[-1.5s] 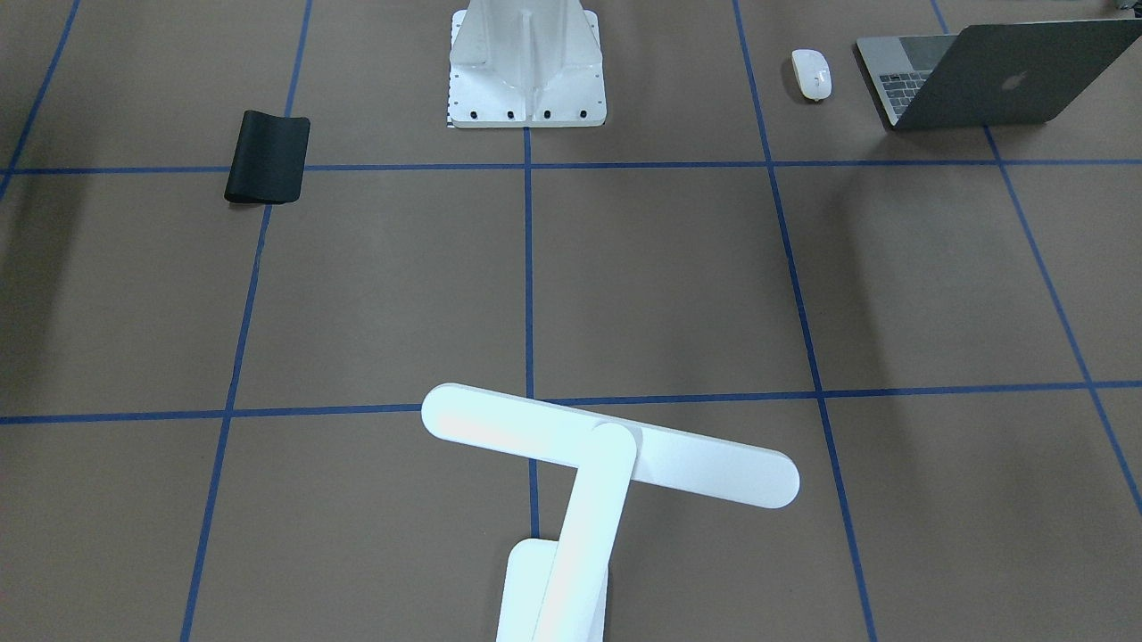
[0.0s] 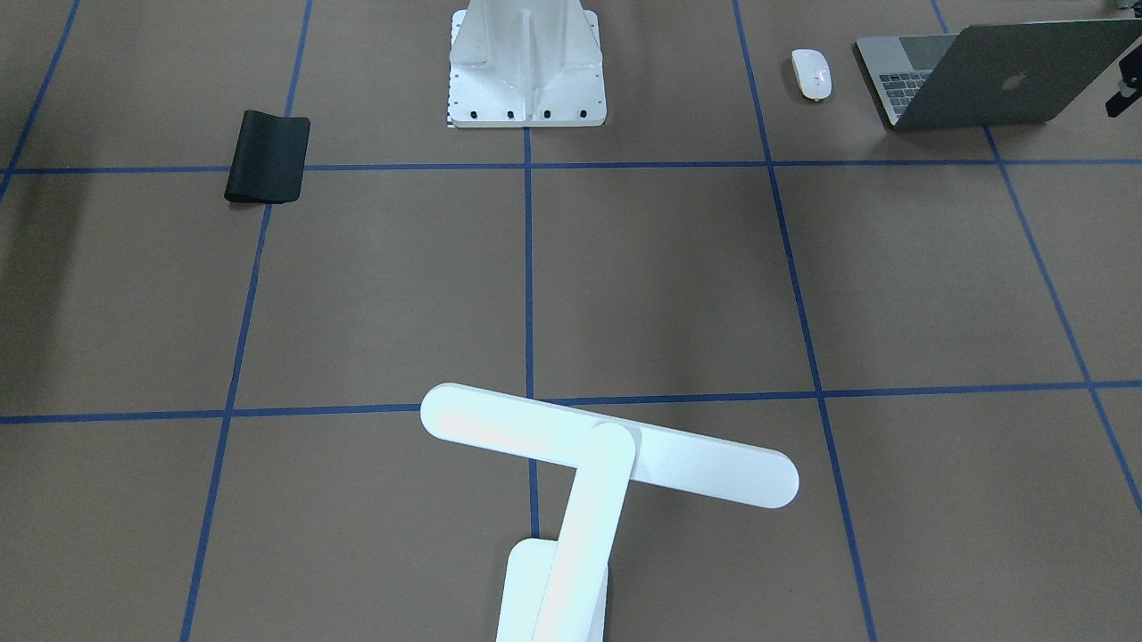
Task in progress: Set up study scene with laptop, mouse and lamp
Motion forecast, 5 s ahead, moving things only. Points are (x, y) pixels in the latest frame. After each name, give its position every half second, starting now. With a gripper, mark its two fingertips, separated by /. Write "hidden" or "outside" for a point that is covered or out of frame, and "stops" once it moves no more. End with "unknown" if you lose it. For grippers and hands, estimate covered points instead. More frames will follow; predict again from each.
robot's left gripper: outside/(1112, 114) outside/(1102, 94) outside/(1096, 73) (1137, 89)/(1092, 40) (1114, 88)/(1077, 34) (1106, 76)/(1073, 22) (1108, 57)/(1075, 7) (1107, 54)/(1077, 4) (1107, 57)/(1080, 5) (1110, 63)/(1085, 11) (1117, 66)/(1094, 12)

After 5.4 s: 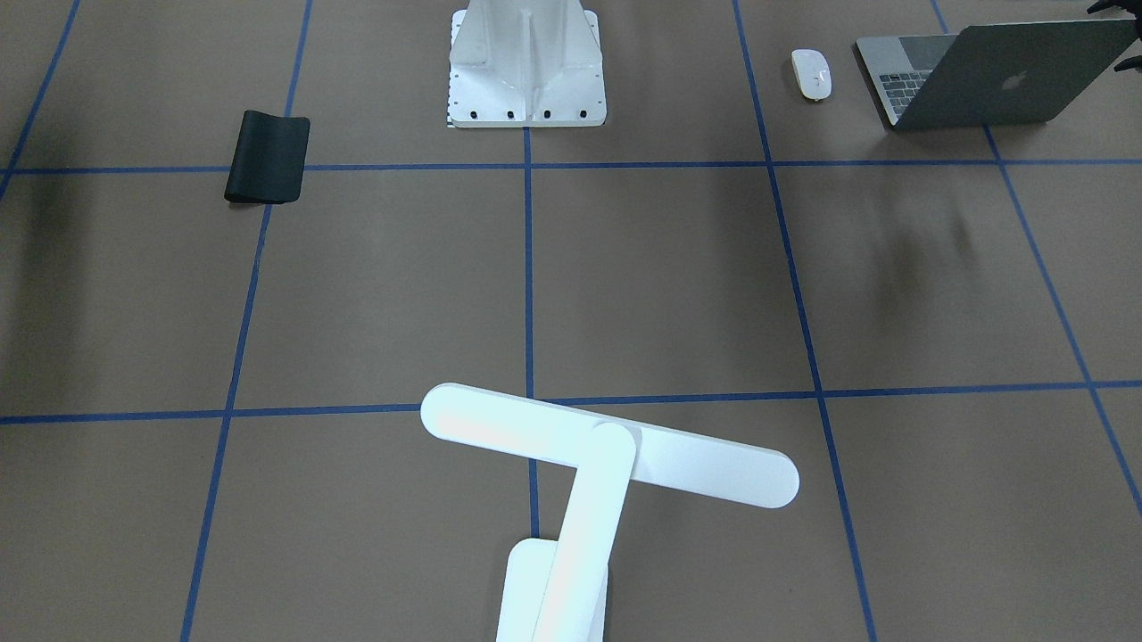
robot's left gripper: (1118, 65)/(1095, 11) (1111, 66)/(1088, 13) (1107, 68)/(1080, 18) (1107, 66)/(1081, 17) (1106, 63)/(1081, 14) (1105, 64)/(1081, 16) (1106, 69)/(1082, 21) (1107, 74)/(1083, 25) (1106, 70)/(1083, 20) (1103, 59)/(1082, 8) (1104, 47)/outside

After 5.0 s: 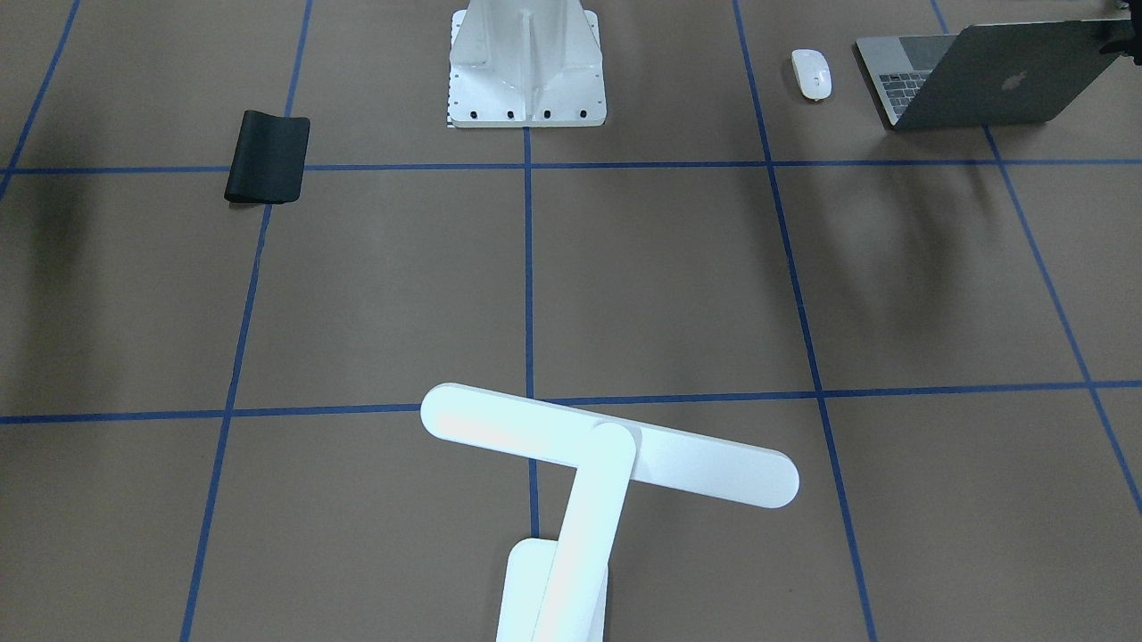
grey laptop: (990, 75) (990, 75) (990, 75) (990, 77) (990, 78) (989, 78) (986, 78) (971, 78) stops
robot's left gripper: (1104, 47)/outside (1104, 46)/outside (1108, 58)/(1090, 7) (1111, 69)/(1093, 19) (1112, 74)/(1096, 32) (1107, 72)/(1097, 46) (1110, 75)/(1103, 56) (1111, 75)/(1105, 60) (1113, 68)/(1110, 62) stops

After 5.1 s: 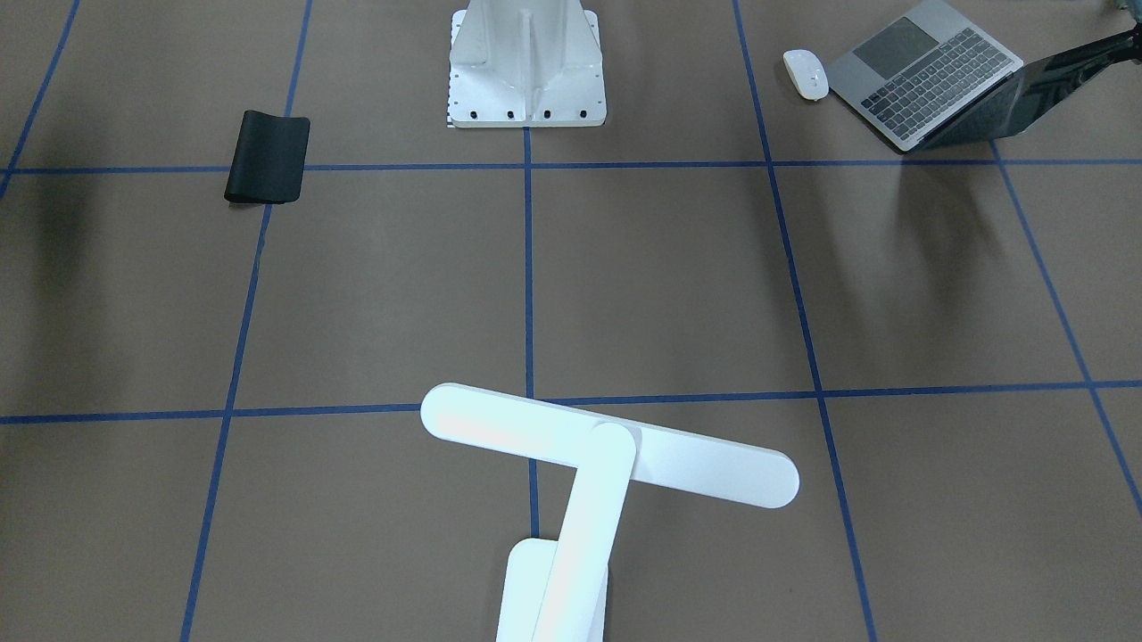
grey laptop: (964, 78) (962, 79) (961, 81) (967, 89) (974, 97) (981, 105) (991, 119) (1005, 148) (1016, 175) (1006, 190) (1011, 218)
robot's left gripper: (1115, 57)/(1114, 54) (1114, 49)/(1113, 47) (1115, 48)/(1115, 46) (1118, 45)/(1117, 42) (1132, 41)/(1131, 38) outside outside outside outside outside outside

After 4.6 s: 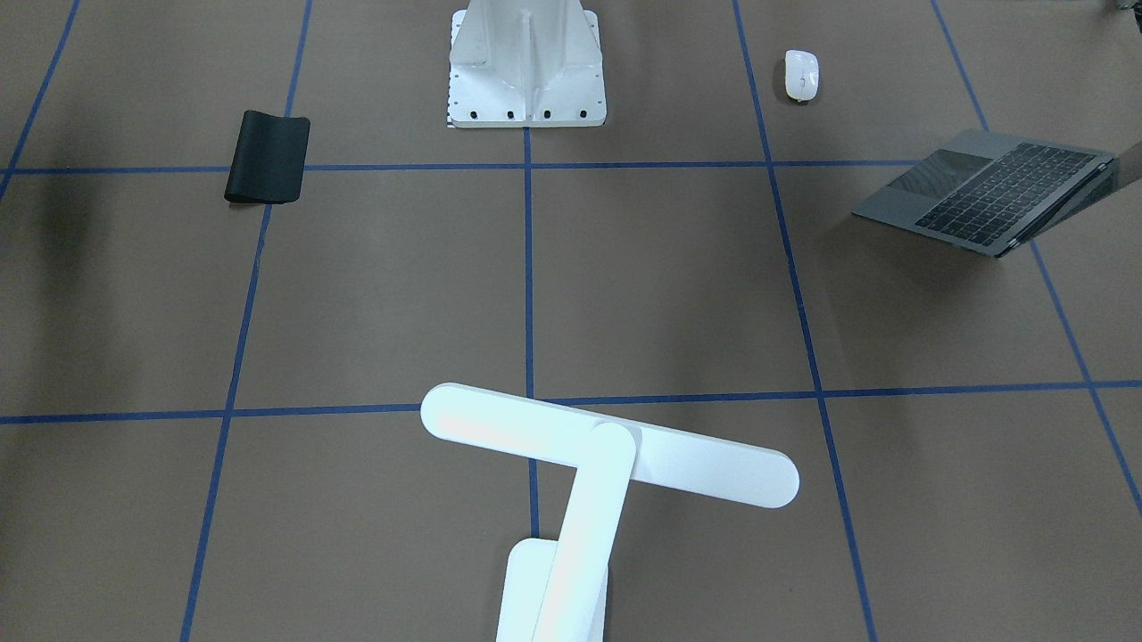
grey laptop: (1005, 193) (1013, 225) (1018, 254) (997, 264) (976, 274) (945, 277) (897, 271) (842, 268) (784, 265) (743, 263) (735, 258)
robot's left gripper: outside outside outside outside outside outside (1111, 198)/(1109, 195) (1062, 194)/(1060, 191) (982, 203)/(980, 199) (922, 209)/(921, 205) (892, 213)/(890, 209)

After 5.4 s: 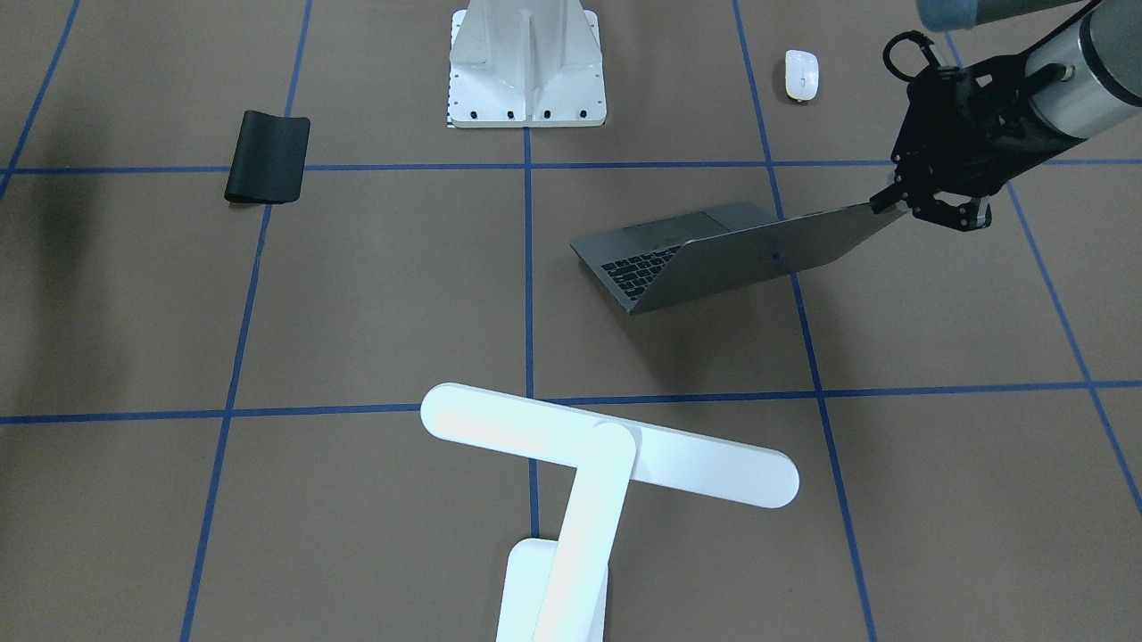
grey laptop: (728, 255) (725, 258) (721, 265) (717, 272) (713, 281) (710, 293) (707, 306) (706, 316) (706, 326) (705, 335) (711, 352)
robot's left gripper: (876, 208)/(875, 204) (855, 215)/(854, 211) (831, 236)/(831, 233) (819, 256)/(819, 252) (818, 293)/(817, 289) (819, 326)/(818, 323) (824, 337)/(823, 334) (827, 370)/(826, 366) (822, 381)/(821, 378) (819, 380)/(819, 376) (823, 399)/(813, 354)

